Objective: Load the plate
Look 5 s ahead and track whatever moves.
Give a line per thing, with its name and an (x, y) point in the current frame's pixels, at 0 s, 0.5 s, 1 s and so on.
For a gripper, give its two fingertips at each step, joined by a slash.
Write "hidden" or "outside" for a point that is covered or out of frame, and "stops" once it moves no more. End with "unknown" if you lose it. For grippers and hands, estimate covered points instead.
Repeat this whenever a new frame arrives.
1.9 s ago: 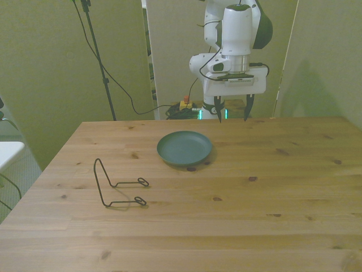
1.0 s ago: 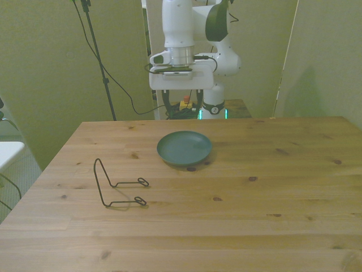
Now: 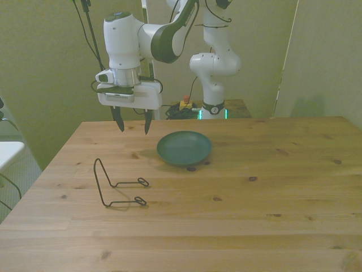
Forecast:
green plate: (184, 148) (187, 148) (189, 148) (189, 148) (189, 148) (189, 148) (189, 148) (189, 149) (188, 151) (185, 148) (181, 130)
robot gripper: (123, 132)/(146, 134) (133, 147)/(156, 148) (135, 143)/(158, 143) (139, 142)/(164, 141) (143, 144)/(166, 143) (145, 148)/(168, 147) (149, 151)/(168, 150) (155, 153)/(165, 152) (158, 152)/(162, 151) (157, 143)/(159, 142) (153, 120)/(155, 119)

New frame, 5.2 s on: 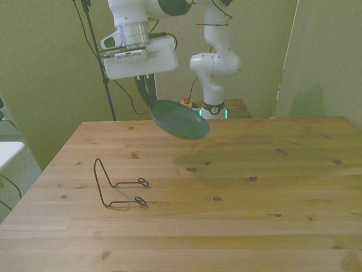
green plate: (179, 120) (146, 119) (113, 118) (104, 129) (98, 132) (91, 144) (86, 156) (97, 162) (105, 165) (107, 168) (108, 170)
robot gripper: (150, 108)/(153, 108) (119, 101)/(121, 101) (87, 95)/(89, 95) (78, 101)/(80, 101) (73, 102)/(75, 103) (66, 112)/(68, 113) (61, 122)/(63, 123) (74, 131)/(76, 131) (84, 135)/(86, 136) (86, 139)/(88, 139) (86, 141)/(89, 142)

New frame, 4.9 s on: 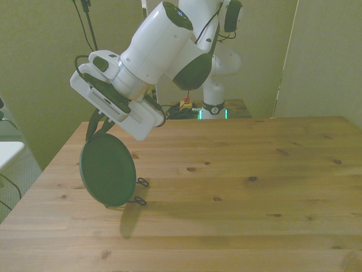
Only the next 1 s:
robot gripper: (87, 141)/(89, 142) (83, 139)/(90, 143) (82, 125)/(101, 137)

